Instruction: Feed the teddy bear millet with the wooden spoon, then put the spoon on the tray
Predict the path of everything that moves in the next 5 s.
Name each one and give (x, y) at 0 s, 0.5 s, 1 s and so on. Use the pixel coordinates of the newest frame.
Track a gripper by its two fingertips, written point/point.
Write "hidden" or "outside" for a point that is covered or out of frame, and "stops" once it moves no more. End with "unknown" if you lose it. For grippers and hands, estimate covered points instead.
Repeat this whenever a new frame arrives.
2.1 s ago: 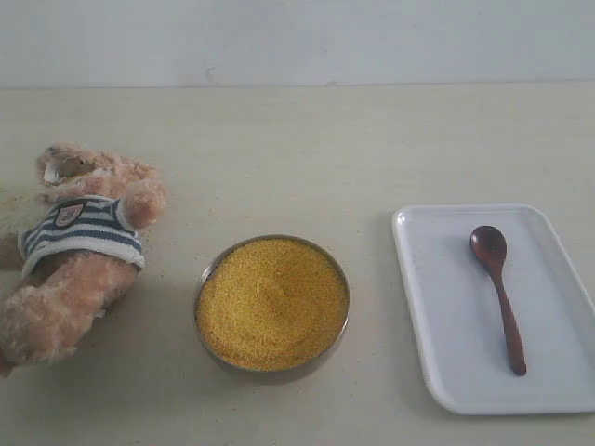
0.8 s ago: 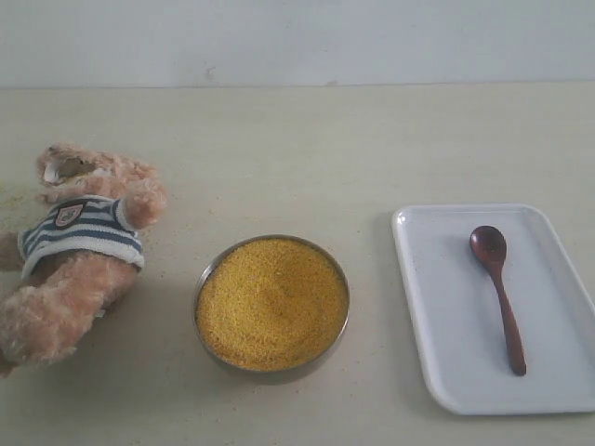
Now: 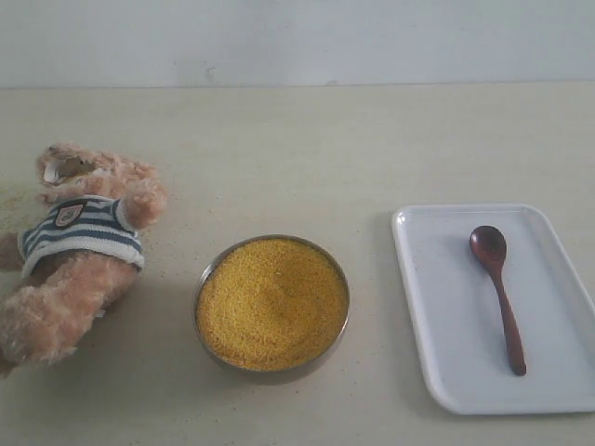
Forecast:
teddy bear in striped shirt: (76, 253) (76, 253) (76, 253) (91, 247) (105, 241) (106, 239) (87, 238) (74, 225) (82, 242) stops
robot's left gripper: outside outside/(70, 253) (16, 304)/(105, 279) (53, 331)/(91, 326) (27, 282)/(55, 307) outside/(10, 299) outside outside outside outside outside
robot's right gripper: outside outside outside outside outside outside outside (569, 213)/(570, 213) (492, 293)/(530, 288) (483, 311)/(525, 306) (489, 307)/(496, 306)

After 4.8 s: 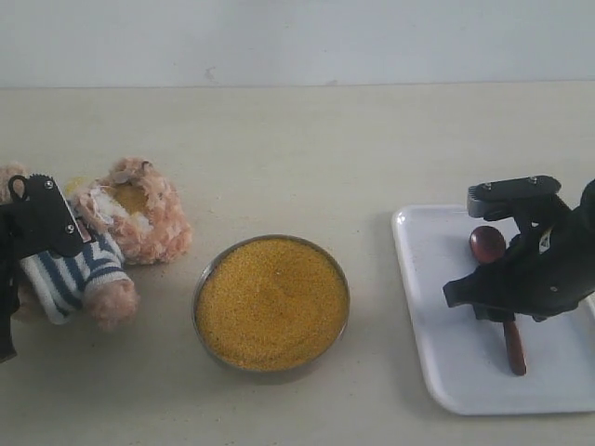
teddy bear in striped shirt: (82, 242) (82, 242) (81, 239) (80, 237) (80, 236) (80, 236) (80, 236) (82, 236) (80, 224) (72, 205) (73, 208)
dark wooden spoon: (501, 294) (497, 268) (432, 253) (366, 238) (335, 261) hidden hidden (327, 313) (339, 314) (338, 318) (328, 316)
robot's right gripper: (475, 312)/(514, 306) (492, 276)/(499, 274) (415, 241)/(418, 232) (365, 232)/(363, 223) (344, 256)/(340, 248) (314, 298)/(311, 289) (358, 315)/(357, 306) (326, 316)/(327, 307) (343, 323)/(346, 315) (336, 329)/(341, 322) (333, 329)/(337, 323)

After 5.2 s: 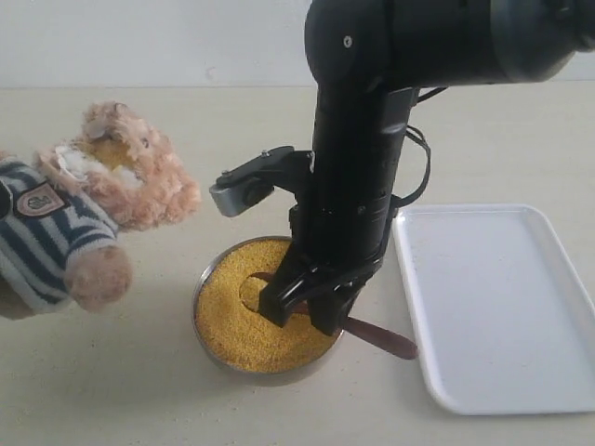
teddy bear in striped shirt: (74, 212) (81, 213) (83, 213) (84, 212) (85, 212) (85, 211) (83, 200) (74, 179) (66, 160) (60, 153) (58, 151)
dark wooden spoon: (324, 315) (269, 249) (200, 172) (191, 149) (196, 139) (191, 122) (243, 114) (382, 128) (493, 157) (492, 240) (479, 294)
robot's left gripper: outside outside outside outside outside outside outside outside/(1, 283) outside/(4, 277) outside outside
robot's right gripper: (323, 327)/(328, 321) (274, 244)/(280, 240) (187, 166)/(194, 161) (202, 158)/(208, 153) (205, 151)/(210, 144) (207, 127)/(210, 119) (195, 110)/(197, 101) (334, 17)/(342, 12) (513, 206)/(521, 203) (495, 262)/(503, 261) (475, 302)/(482, 301)

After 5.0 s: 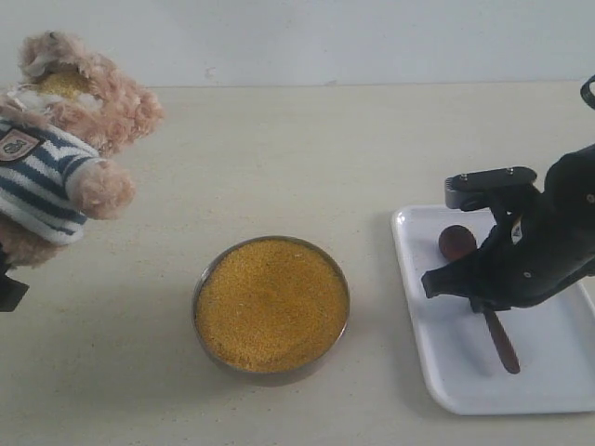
teddy bear in striped shirt: (58, 151) (57, 149) (65, 190) (79, 258) (79, 264) (77, 258) stops
robot's left gripper: outside outside outside/(23, 277) (13, 309)/(59, 320) (32, 323)/(81, 329) (4, 299)/(95, 311) (4, 220)/(40, 225) outside outside outside outside
robot's right gripper: (475, 302)/(482, 301) (450, 306)/(505, 299) (483, 214)/(550, 210) (539, 217)/outside (516, 228)/(584, 225) (513, 229)/(580, 226) (529, 228)/(564, 227) outside outside stops

